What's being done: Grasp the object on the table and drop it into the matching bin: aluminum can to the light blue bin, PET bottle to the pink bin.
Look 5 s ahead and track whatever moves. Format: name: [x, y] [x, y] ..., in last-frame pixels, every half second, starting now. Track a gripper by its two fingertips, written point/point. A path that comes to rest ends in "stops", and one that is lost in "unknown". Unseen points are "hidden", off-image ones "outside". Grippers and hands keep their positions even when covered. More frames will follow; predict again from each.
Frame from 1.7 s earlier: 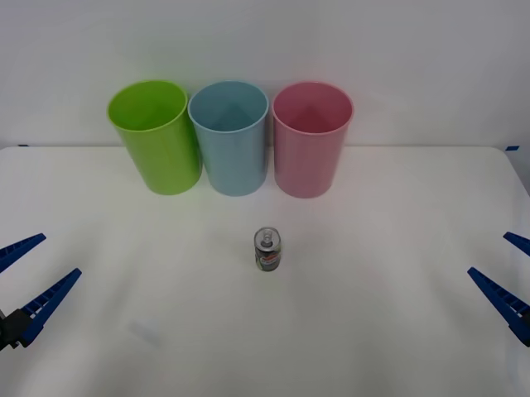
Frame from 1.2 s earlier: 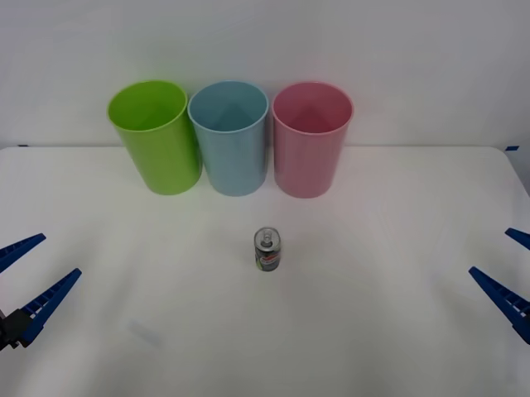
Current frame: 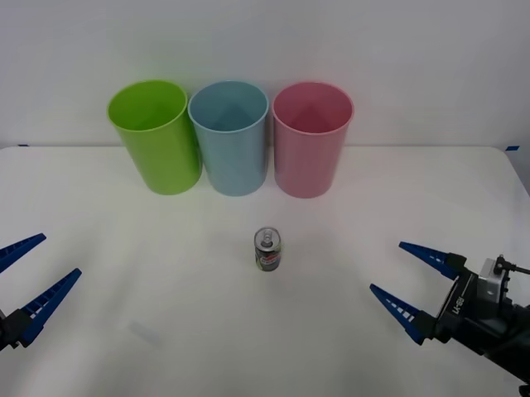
aluminum can: [267, 249] [267, 249] [267, 249] [267, 249] [267, 249] [267, 249] [267, 249] [267, 249] [267, 250] [266, 249] [263, 239]
robot's right gripper: [373, 283]/[400, 245] [340, 283]/[371, 243] [320, 284]/[351, 245] [305, 276]/[335, 239] [286, 268]/[316, 233] [267, 263]/[298, 229] [251, 263]/[283, 229] [244, 264]/[277, 231] [249, 257]/[271, 235] [259, 244]/[261, 242] [255, 234]/[257, 232]

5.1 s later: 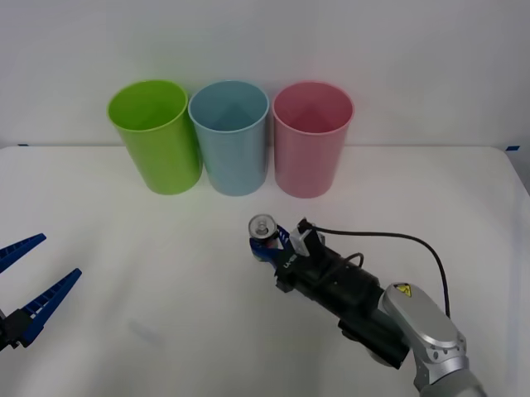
aluminum can: [263, 237] [264, 213] [267, 189] [257, 145] [242, 103] [234, 88] [229, 76] [224, 67] hidden hidden hidden
robot's right gripper: [255, 231]/[257, 229] [254, 206]/[256, 205] [256, 185]/[258, 183] [245, 139]/[247, 138] [230, 95]/[232, 94] [216, 71]/[219, 70] [214, 56]/[217, 56] [216, 60]/[218, 59] [202, 64]/[231, 53] [188, 68]/[236, 47] [200, 87]/[245, 59]

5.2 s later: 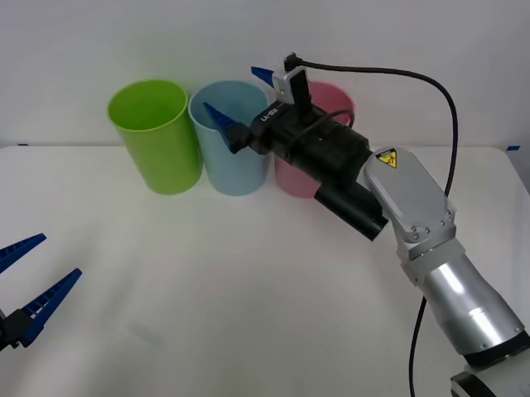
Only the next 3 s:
robot's right gripper: [206, 100]/[250, 69] [232, 138]/[271, 98] [278, 185]/[315, 143] [329, 226]/[363, 182] [376, 262]/[408, 217] [407, 293]/[436, 249] [426, 311]/[455, 268]

